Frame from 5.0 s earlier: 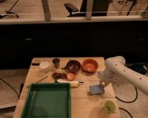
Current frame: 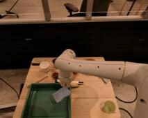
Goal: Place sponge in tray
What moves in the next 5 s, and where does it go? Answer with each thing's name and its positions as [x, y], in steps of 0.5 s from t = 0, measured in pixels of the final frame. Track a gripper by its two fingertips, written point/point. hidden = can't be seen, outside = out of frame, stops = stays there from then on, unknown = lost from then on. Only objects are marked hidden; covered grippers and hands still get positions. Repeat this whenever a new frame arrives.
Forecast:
blue sponge: [61, 95] [60, 96] [60, 96] [59, 97] [58, 98] [57, 98] [57, 99] [56, 100] [55, 101] [55, 101] [54, 102]
robot's right gripper: [65, 88]/[64, 88] [62, 90]/[61, 90] [60, 91]/[59, 91] [58, 93]/[57, 93] [57, 94]/[56, 94] [56, 94]/[55, 95] [56, 95]/[55, 95] [55, 95]/[54, 95] stops

